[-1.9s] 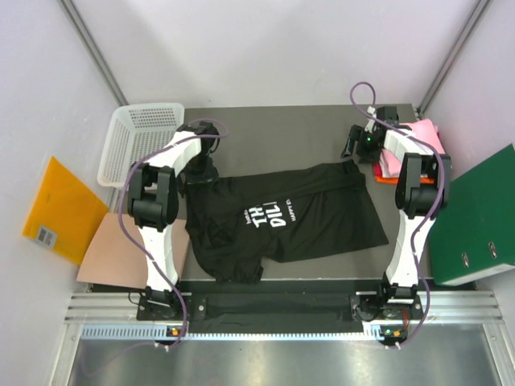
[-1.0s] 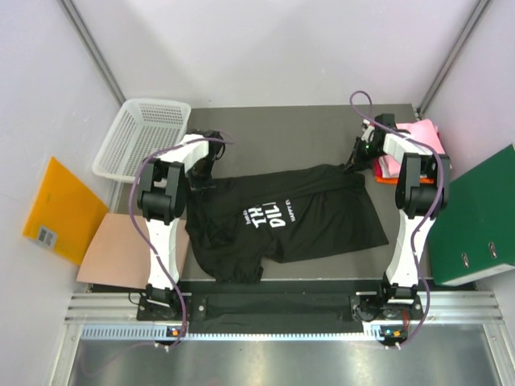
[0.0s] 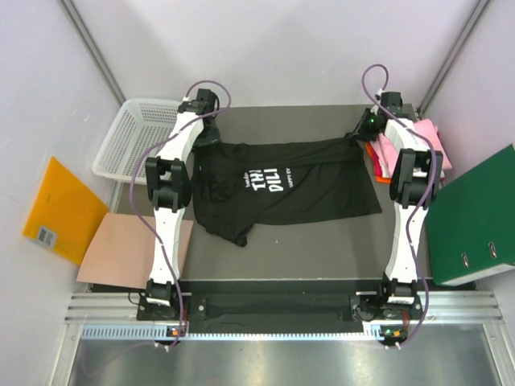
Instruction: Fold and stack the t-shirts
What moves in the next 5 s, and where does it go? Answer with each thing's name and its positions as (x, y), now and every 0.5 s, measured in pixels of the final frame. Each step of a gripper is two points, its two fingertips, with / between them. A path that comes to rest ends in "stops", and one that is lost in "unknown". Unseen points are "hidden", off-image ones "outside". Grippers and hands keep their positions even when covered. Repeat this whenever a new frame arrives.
robot's left gripper: (195, 152)/(213, 147) (193, 159)/(219, 151) (201, 235)/(223, 219) (209, 246)/(232, 232) (224, 241)/(224, 241) (232, 188)/(241, 184) (212, 206)/(236, 197) (231, 207)/(245, 200) (243, 196)/(243, 196) (225, 198)/(225, 198) (204, 248)/(204, 248)
robot's right gripper: (351, 137)/(352, 138) (353, 137)/(374, 146) (366, 201)/(379, 215) (367, 204)/(371, 209) (367, 205)/(367, 205) (367, 205)/(367, 205) (365, 204)/(365, 204) (364, 203)/(364, 203) (363, 203)/(363, 203) (364, 203)/(364, 203) (363, 216)/(363, 216)

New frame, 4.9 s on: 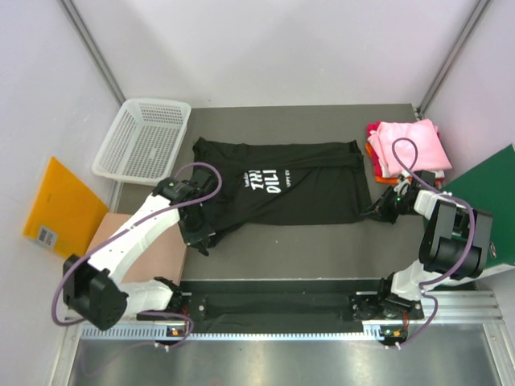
black t-shirt: (278, 187) (277, 186) (278, 176) (277, 174) (278, 172) (278, 171) (278, 170) (278, 170) (278, 170) (278, 171) (281, 181)
robot's left gripper: (204, 248)/(204, 248) (210, 222)/(210, 222) (207, 180)/(207, 180) (202, 160)/(202, 160) (205, 150)/(205, 150) (200, 143)/(222, 132) (203, 156)/(224, 143) (211, 205)/(229, 187) (211, 201)/(226, 184) (218, 189)/(219, 189) (216, 171)/(216, 171)
robot's right gripper: (363, 214)/(364, 214) (366, 206)/(366, 206) (368, 173)/(368, 173) (353, 172)/(354, 174) (344, 158)/(359, 173) (345, 160)/(362, 174) (340, 139)/(363, 145) (331, 146)/(355, 147) (337, 146)/(361, 146) (345, 153)/(345, 153) (344, 187)/(344, 188)

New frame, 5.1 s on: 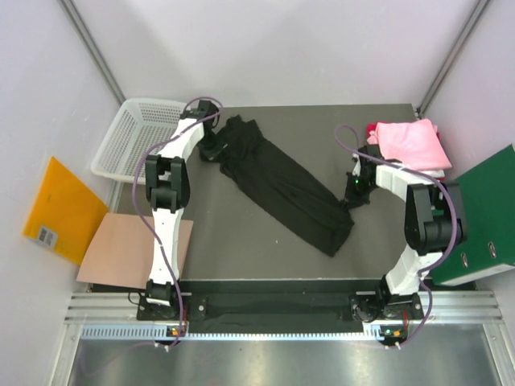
black t-shirt: (282, 185) (281, 188) (281, 190) (280, 191) (272, 199) (261, 208) (261, 208) (261, 208) (261, 208) (262, 207) (271, 191)
robot's left gripper: (223, 162)/(223, 162) (228, 173)/(246, 157) (263, 241)/(284, 229) (311, 265)/(311, 265) (262, 284)/(262, 284) (221, 290)/(251, 283) (209, 208)/(236, 196) (215, 175)/(236, 163) (220, 169)/(239, 156) (213, 153)/(233, 139) (214, 165)/(233, 151)
robot's right gripper: (343, 208)/(343, 208) (325, 217)/(351, 221) (325, 202)/(350, 206) (341, 178)/(365, 185) (335, 198)/(357, 205) (311, 245)/(332, 249) (290, 186)/(311, 190) (277, 154)/(294, 160) (270, 138)/(276, 142) (272, 139)/(273, 139) (299, 117)/(307, 127)

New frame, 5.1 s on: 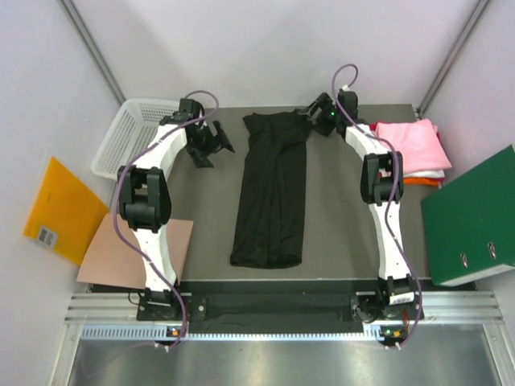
black t-shirt: (273, 189) (273, 189) (273, 189) (273, 189) (273, 187) (273, 180) (274, 167) (274, 164) stops
robot's left gripper: (214, 165)/(234, 151) (213, 202)/(234, 189) (223, 244)/(241, 231) (229, 260)/(244, 251) (236, 258)/(236, 258) (239, 231)/(239, 231) (253, 188)/(253, 188) (251, 170)/(251, 170) (230, 173)/(251, 159) (226, 208)/(245, 196) (246, 201)/(250, 198)
robot's right gripper: (298, 114)/(310, 127) (311, 159)/(329, 169) (306, 242)/(318, 250) (290, 259)/(301, 266) (289, 262)/(290, 263) (283, 233)/(284, 233) (284, 203)/(285, 203) (293, 180)/(294, 180) (291, 170)/(315, 175) (296, 210)/(315, 217) (291, 207)/(295, 210)

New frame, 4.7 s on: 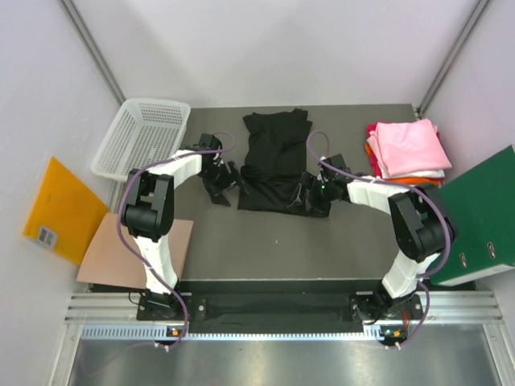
black t-shirt: (274, 162) (274, 162) (272, 176) (272, 169) (272, 164) stops
robot's left gripper: (231, 205)/(248, 193) (251, 200)/(251, 200) (243, 219)/(243, 219) (245, 184)/(245, 184) (252, 152)/(252, 152) (249, 142)/(251, 138) (232, 141)/(244, 123) (243, 164)/(263, 154) (252, 173)/(273, 164) (251, 181)/(271, 172) (252, 181)/(272, 171)
robot's right gripper: (289, 205)/(306, 214) (293, 210)/(293, 210) (298, 218)/(298, 218) (296, 189)/(297, 189) (295, 156)/(296, 156) (292, 137)/(293, 138) (297, 125)/(315, 135) (322, 148)/(349, 152) (375, 156)/(400, 154) (369, 168)/(392, 159) (385, 173)/(392, 169)

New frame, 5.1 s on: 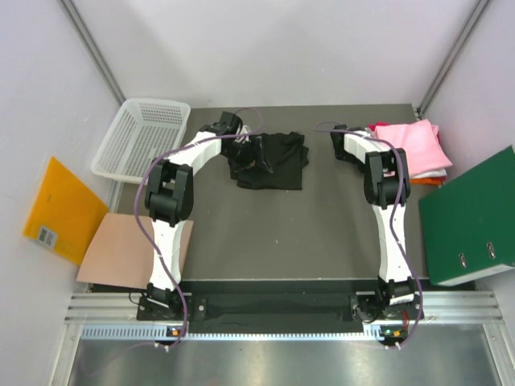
black t-shirt: (271, 161) (271, 161) (271, 161) (271, 161) (270, 161) (266, 161) (263, 161) (264, 163) (280, 158) (309, 143) (351, 133)
pink-topped stack of folded shirts: (408, 153) (390, 154) (352, 154) stops
robot's left gripper: (252, 181)/(271, 171) (247, 178)/(267, 168) (234, 174)/(254, 164) (231, 166)/(251, 158) (247, 160)/(247, 160) (241, 162)/(241, 162) (237, 162)/(237, 162) (233, 164)/(241, 160) (216, 172)/(237, 162) (214, 180)/(235, 170) (214, 180)/(235, 171)
robot's right gripper: (389, 173)/(389, 173) (366, 172)/(368, 172) (329, 179)/(333, 176) (300, 161)/(325, 155) (284, 165)/(306, 171) (278, 169)/(299, 177) (275, 159)/(295, 166) (279, 162)/(280, 162) (290, 149)/(291, 149) (306, 138)/(308, 138) (366, 122)/(368, 123)

